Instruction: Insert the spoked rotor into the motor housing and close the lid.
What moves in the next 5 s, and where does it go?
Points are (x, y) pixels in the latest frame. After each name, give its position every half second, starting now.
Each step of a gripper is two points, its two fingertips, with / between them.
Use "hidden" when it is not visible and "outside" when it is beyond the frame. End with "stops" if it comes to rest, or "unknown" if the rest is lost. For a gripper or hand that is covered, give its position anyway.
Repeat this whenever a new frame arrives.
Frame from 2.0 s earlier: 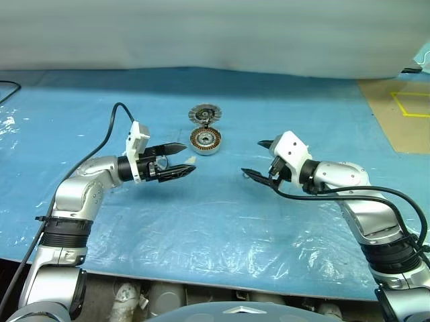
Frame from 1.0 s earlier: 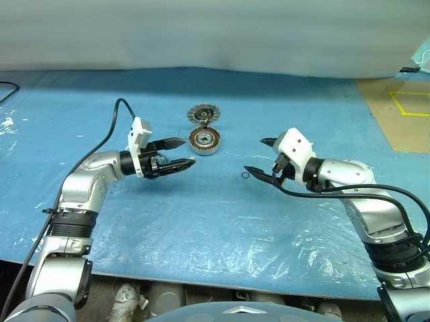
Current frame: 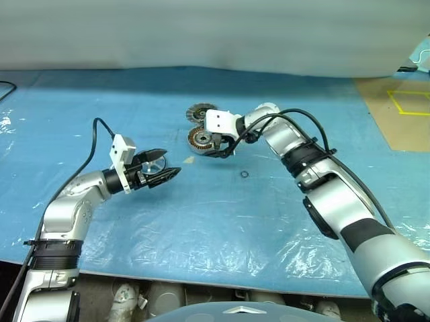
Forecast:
round motor housing: (203, 140) (200, 140) (200, 140) (202, 153) (204, 166) (205, 176) (207, 181) (209, 181) stops
round metal motor lid: (202, 113) (198, 113) (199, 113) (201, 125) (204, 136) (204, 150) (204, 153) stops
left gripper: (168, 151)/(181, 168) (168, 151)/(183, 168) (169, 152)/(183, 169) (172, 154)/(186, 172) (175, 156)/(189, 174) (178, 156)/(190, 175) (182, 158)/(192, 177) (188, 176)/(194, 202) (196, 174)/(203, 204) (197, 178)/(204, 207) (198, 180)/(204, 209)
right gripper: (204, 127)/(201, 154) (204, 127)/(203, 163) (201, 128)/(200, 156) (203, 141)/(202, 168) (205, 153)/(203, 181) (208, 161)/(203, 201) (214, 166)/(210, 193) (254, 170)/(239, 190) (251, 168)/(235, 184) (251, 167)/(235, 182) (250, 164)/(232, 179)

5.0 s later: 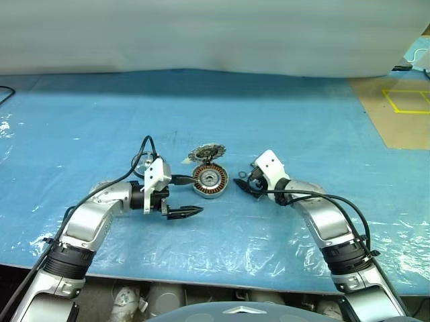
small black ring: (243, 175) (244, 175) (242, 176) (247, 171) (215, 177) (210, 176) (210, 177) (210, 176) (210, 179) (210, 178) hidden
left gripper: (198, 180)/(204, 209) (196, 180)/(203, 208) (194, 180)/(201, 208) (192, 179)/(200, 207) (189, 174)/(198, 201) stops
right gripper: (250, 164)/(232, 179) (250, 167)/(238, 178) (244, 173)/(239, 178) (249, 168)/(243, 174) (218, 172)/(215, 181) (212, 172)/(208, 179) (213, 172)/(211, 180) (211, 172)/(209, 180) (214, 167)/(211, 184) (210, 170)/(207, 177) (205, 174)/(204, 178)

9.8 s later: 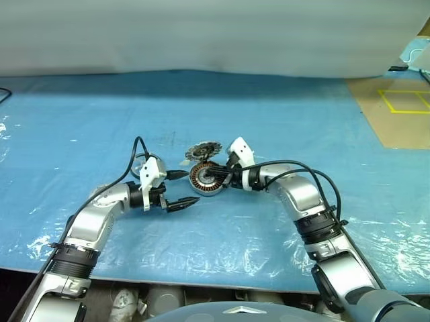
left gripper: (189, 173)/(200, 198) (189, 173)/(200, 198) (189, 173)/(200, 198) (189, 173)/(200, 198) (190, 174)/(200, 198) (190, 174)/(200, 199) (190, 174)/(200, 199) (189, 174)/(200, 199) (190, 173)/(200, 198) (190, 173)/(200, 197) (178, 163)/(184, 188)
right gripper: (206, 170)/(206, 173) (208, 169)/(208, 173) (209, 169)/(209, 173) (205, 171)/(205, 175) (205, 174)/(205, 178) (206, 174)/(206, 178) (204, 172)/(204, 176) (203, 171)/(203, 175) (205, 170)/(205, 174) (204, 163)/(204, 166) (212, 163)/(212, 166)

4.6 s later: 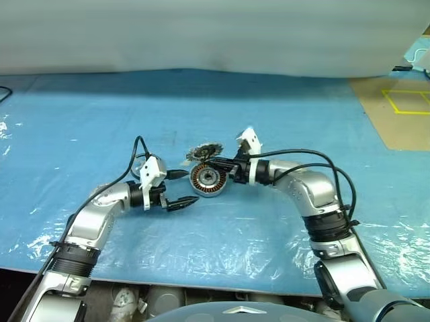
spoked rotor: (146, 167) (148, 166) (150, 165) (151, 164) (150, 164) (149, 164) (153, 167) (172, 182) (205, 173) (209, 170) (210, 171)
left gripper: (189, 173)/(200, 197) (175, 161)/(181, 185) (161, 149)/(161, 173) (154, 144)/(151, 167) (151, 150)/(148, 169) (148, 156)/(144, 171) (152, 159)/(148, 170) (169, 175)/(165, 185) (201, 167)/(198, 179) (205, 162)/(202, 174) (204, 163)/(199, 177)
right gripper: (204, 161)/(204, 164) (214, 163)/(214, 166) (224, 165)/(224, 169) (230, 167)/(230, 171) (229, 170)/(229, 173) (229, 172)/(229, 175) (229, 172)/(229, 175) (239, 168)/(238, 171) (243, 164)/(242, 167) (245, 165)/(245, 167) (247, 164)/(246, 168)

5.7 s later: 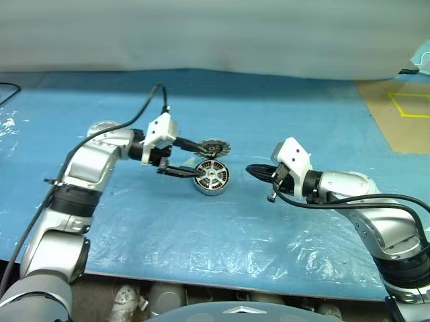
round metal motor lid: (212, 148) (209, 150) (208, 150) (208, 150) (209, 150) (209, 150) (206, 154) (208, 171) (209, 174) stops
left gripper: (208, 151)/(205, 174) (183, 169)/(188, 188) (179, 169)/(187, 191) (182, 166)/(189, 187) (184, 163)/(190, 184) (181, 162)/(188, 182) (173, 164)/(183, 183) (167, 177)/(175, 197) (171, 174)/(179, 195) stops
right gripper: (246, 167)/(246, 170) (206, 162)/(206, 165) (200, 162)/(200, 166) (202, 165)/(202, 168) (209, 165)/(209, 169) (220, 151)/(220, 154) (205, 137)/(205, 141) (200, 162)/(200, 165) (205, 164)/(203, 171) (209, 153)/(200, 176) (210, 159)/(203, 184)

